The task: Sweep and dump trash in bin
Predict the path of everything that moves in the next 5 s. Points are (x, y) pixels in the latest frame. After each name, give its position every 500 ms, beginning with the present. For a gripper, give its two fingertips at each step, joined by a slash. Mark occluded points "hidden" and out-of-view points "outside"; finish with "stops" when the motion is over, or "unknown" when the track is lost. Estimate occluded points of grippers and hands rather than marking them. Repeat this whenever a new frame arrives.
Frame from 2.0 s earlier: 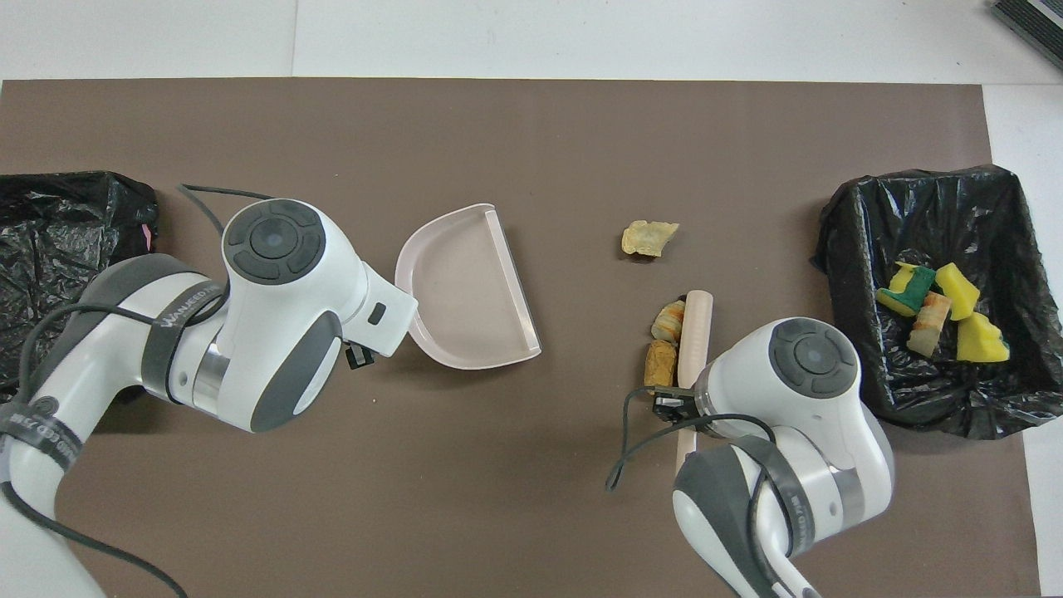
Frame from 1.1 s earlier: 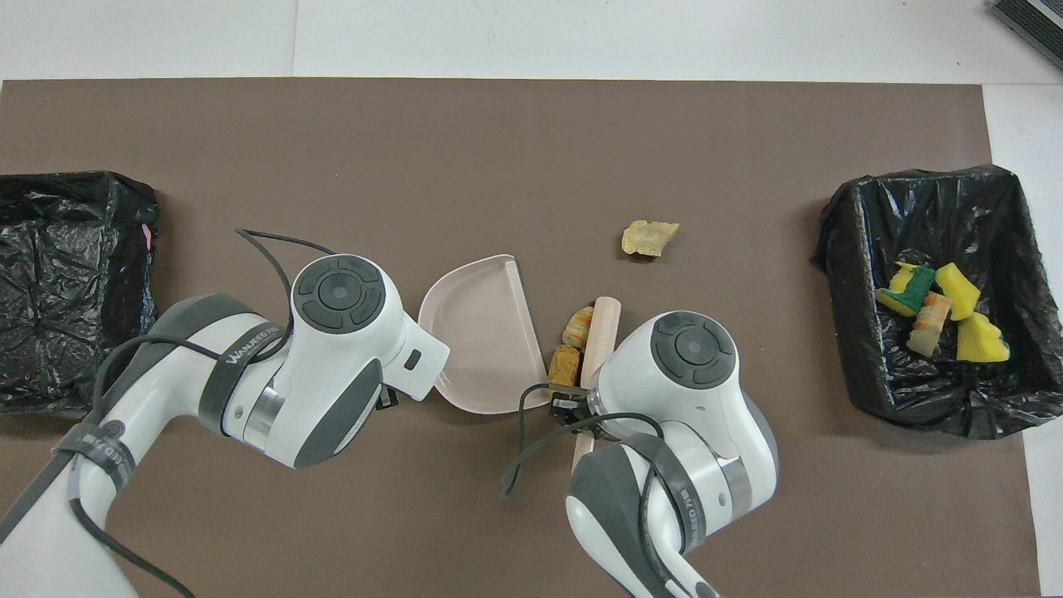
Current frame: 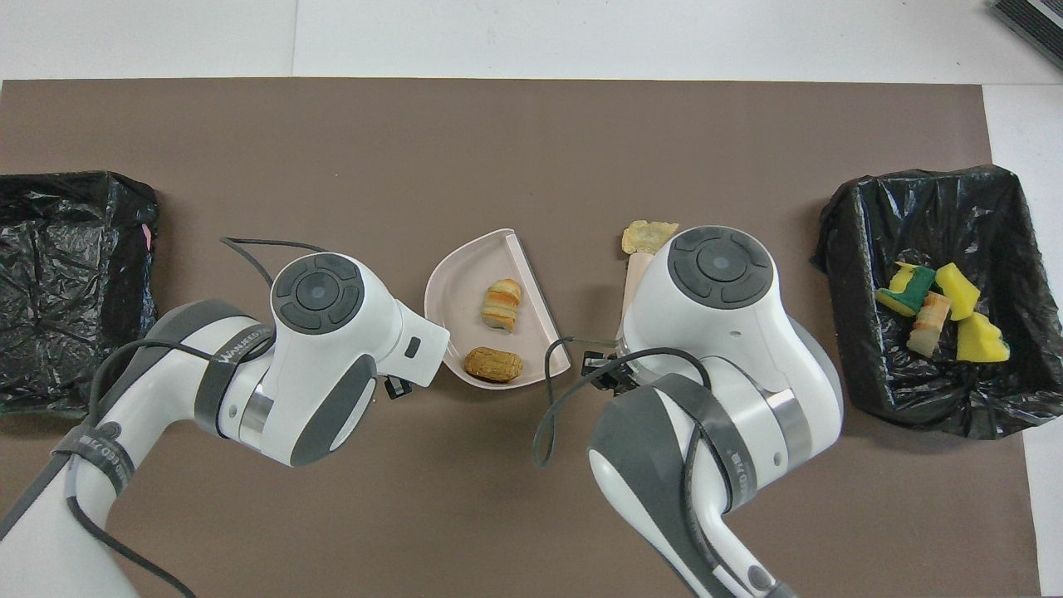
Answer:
beige dustpan: (477, 317) (478, 307) (473, 322) (473, 321) (474, 312) (451, 284) (342, 251) (208, 239) (49, 249) (8, 299) (3, 309)
beige hand brush: (636, 339) (730, 296) (679, 296) (581, 331) (546, 331) (600, 322) (550, 399) (511, 449) (485, 470) stops
striped toy croissant: (502, 302) (503, 292) (497, 311) (486, 311) (455, 306) (431, 280) (319, 255) (177, 248) (8, 257) hidden hidden
brown toy nugget: (492, 364) (497, 354) (490, 372) (490, 371) (490, 360) (475, 326) (373, 292) (237, 281) (66, 296) (0, 322) hidden
pale yellow food scrap: (649, 238) (649, 238) (624, 254) (535, 308) (487, 315) (471, 276) (361, 241) (221, 228) (55, 238) hidden hidden
robot's left gripper: (398, 362)/(391, 343) (404, 358)/(395, 340) (398, 375)/(389, 356) (397, 375)/(389, 357) (396, 370)/(387, 351) (399, 345)/(387, 329) (289, 332)/(273, 317) (130, 326)/(113, 312) outside outside outside
robot's right gripper: (638, 395)/(618, 391) (745, 336)/(726, 335) (695, 322)/(679, 327) (597, 363)/(582, 370) (559, 369)/(542, 375) (634, 356)/(615, 359) (579, 447)/(559, 449) (511, 498)/(492, 499) (506, 506)/(475, 508) (546, 461)/(476, 461) (665, 384)/(586, 389)

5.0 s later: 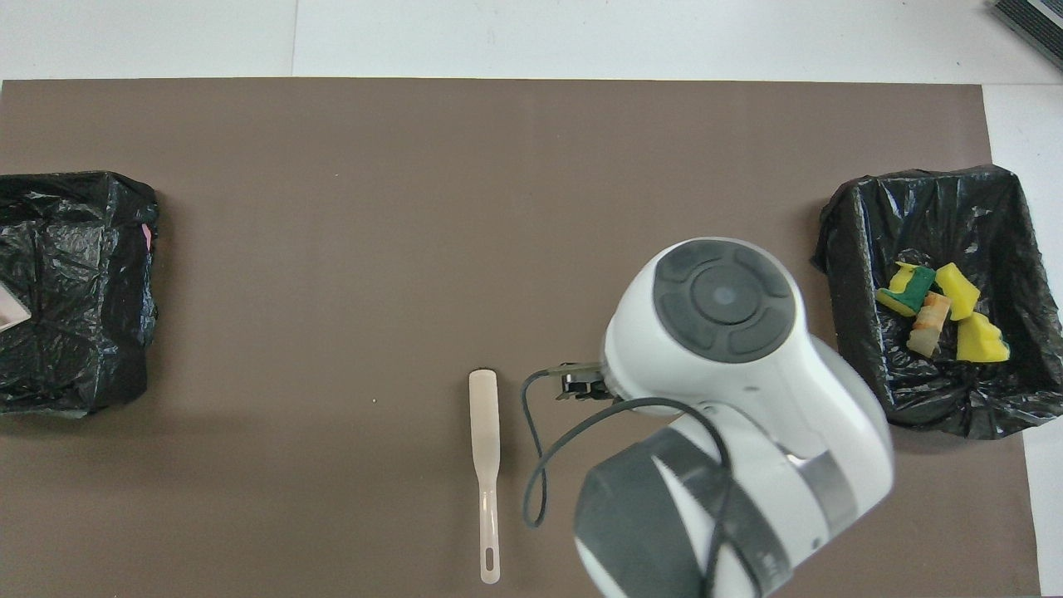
beige dustpan: (3, 309) hidden hidden (10, 236) (76, 176) (283, 167) (419, 186) (497, 223) (508, 253) stops
striped toy croissant: hidden (23, 238) (22, 217) (22, 213) hidden hidden (22, 213) stops
robot's left gripper: outside outside outside outside outside (253, 280)/(226, 272) (420, 282)/(396, 280) (498, 307)/(477, 305) (505, 328)/(485, 326) (511, 326)/(472, 324) (447, 272)/(383, 279)
robot's right gripper: (665, 384)/(586, 389) (826, 303)/(748, 320) (969, 275)/(887, 295) (1019, 289)/(934, 297) (1020, 292)/(934, 300) (1037, 301)/(950, 306) stops

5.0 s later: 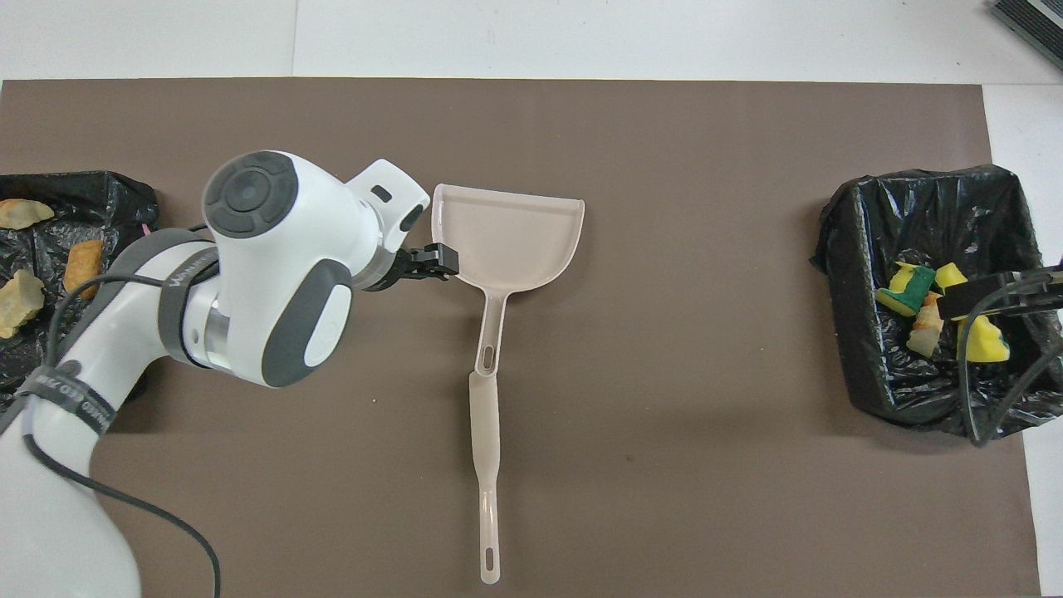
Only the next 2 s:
robot's left gripper: (447, 272)/(383, 279) (317, 253)/(250, 261) (218, 288)/(138, 290) (163, 323)/(67, 324) (136, 328)/(34, 330)
robot's right gripper: (1033, 299)/(945, 307) (1033, 299)/(945, 307) (1034, 299)/(946, 307) (1007, 303)/(918, 308) (1014, 291)/(924, 296)

